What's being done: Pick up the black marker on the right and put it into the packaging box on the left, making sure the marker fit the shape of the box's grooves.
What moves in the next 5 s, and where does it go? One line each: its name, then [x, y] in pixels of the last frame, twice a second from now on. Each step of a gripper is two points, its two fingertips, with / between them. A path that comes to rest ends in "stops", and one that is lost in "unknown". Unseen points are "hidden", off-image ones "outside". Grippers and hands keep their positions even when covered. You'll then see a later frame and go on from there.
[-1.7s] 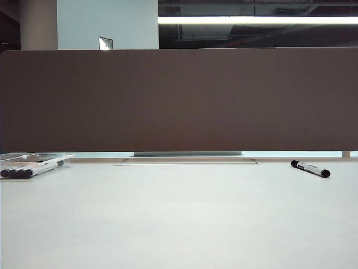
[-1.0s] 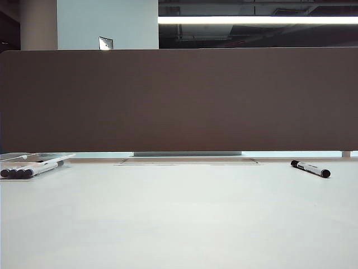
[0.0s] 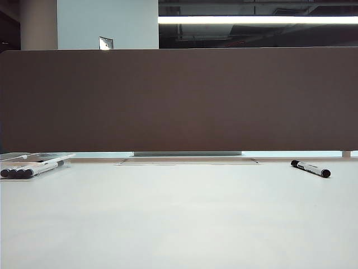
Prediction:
robot's left gripper: outside [59, 20]/[62, 19] [115, 40]/[118, 39] [114, 48]/[116, 47] stops
robot's right gripper: outside outside outside [332, 109]/[347, 111] [304, 132]/[340, 136] [289, 131]/[321, 136] [286, 145]/[315, 149] [286, 166]/[314, 168] [284, 167]/[312, 168] [298, 169]/[307, 170] [301, 168]/[305, 169]

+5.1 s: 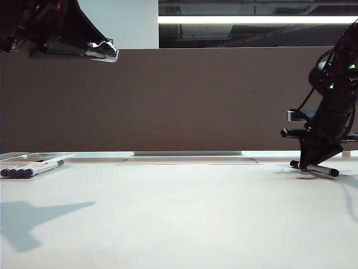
black-capped marker: [314, 169] [294, 117] [273, 109] [247, 118] [212, 120] [196, 114] [184, 113] [171, 116] [169, 119] stops
robot's left gripper: [114, 48]/[116, 47] [114, 48]/[116, 47] [114, 59]/[117, 58] [135, 98]/[138, 96] [148, 118]/[151, 116] [158, 101]/[160, 99] [173, 121]/[190, 103] [171, 125]/[197, 96] [177, 139]/[200, 111] [178, 137]/[199, 113] [181, 133]/[191, 122]
robot's right gripper: [302, 168]/[306, 168] [286, 118]/[289, 118] [263, 104]/[267, 104] [245, 107]/[249, 108] [200, 113]/[203, 115] [185, 106]/[189, 109] [173, 95]/[176, 99] [152, 98]/[155, 102] [151, 101]/[154, 105] stops

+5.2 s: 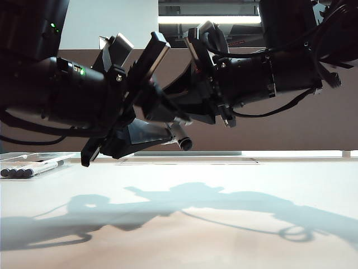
black-capped marker: [168, 118] [167, 118] [166, 118] [170, 112] [163, 112] [118, 120] [74, 104] [32, 90] [36, 116] [54, 136] [54, 143]
robot's left gripper: [180, 134]/[193, 119] [181, 133]/[194, 118] [182, 132]/[190, 123] [186, 126]/[191, 120] [186, 128]/[191, 122] [128, 137]/[133, 133] [80, 115]/[86, 114] [24, 97]/[30, 97] [33, 128]/[38, 128] [51, 149]/[56, 149] [51, 152]/[56, 152]
robot's right gripper: [149, 100]/[153, 104] [148, 100]/[151, 104] [148, 99]/[151, 103] [141, 94]/[155, 113] [161, 90]/[173, 108] [202, 112]/[202, 112] [209, 117]/[209, 117] [210, 125]/[210, 125] stops

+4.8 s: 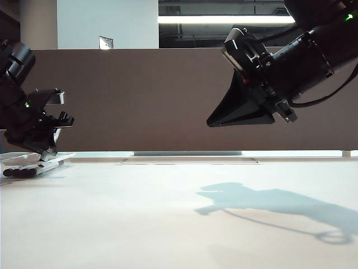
black-capped marker: [54, 141] [54, 146] [54, 148] [54, 148] [54, 148] [56, 149] [59, 164] [60, 168] stops
clear packaging box with markers: [34, 165] [34, 161] [35, 160] [40, 162] [41, 163] stops
robot's left gripper: [51, 152]/[56, 152] [52, 157]/[57, 157] [51, 159]/[56, 159] [52, 158]/[57, 158] [52, 158]/[56, 158] [50, 157]/[58, 158] [51, 155]/[58, 155] [51, 105]/[53, 105] [9, 65]/[12, 64] outside outside
robot's right gripper: [208, 124]/[208, 124] [208, 124]/[208, 124] [208, 124]/[208, 124] [208, 124]/[208, 124] [208, 124]/[208, 124] [208, 124]/[208, 124] [208, 124]/[208, 124] [218, 117]/[219, 117] [290, 54]/[290, 54] [307, 47]/[307, 47] [308, 47]/[308, 47]

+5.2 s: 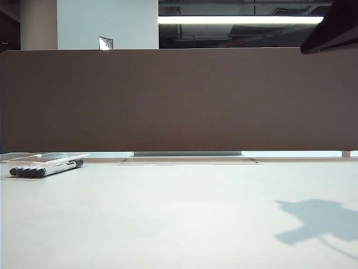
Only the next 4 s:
robot's right gripper: [308, 47]/[308, 47] [308, 47]/[308, 47] [308, 47]/[308, 47] [308, 47]/[308, 47] outside outside outside outside outside

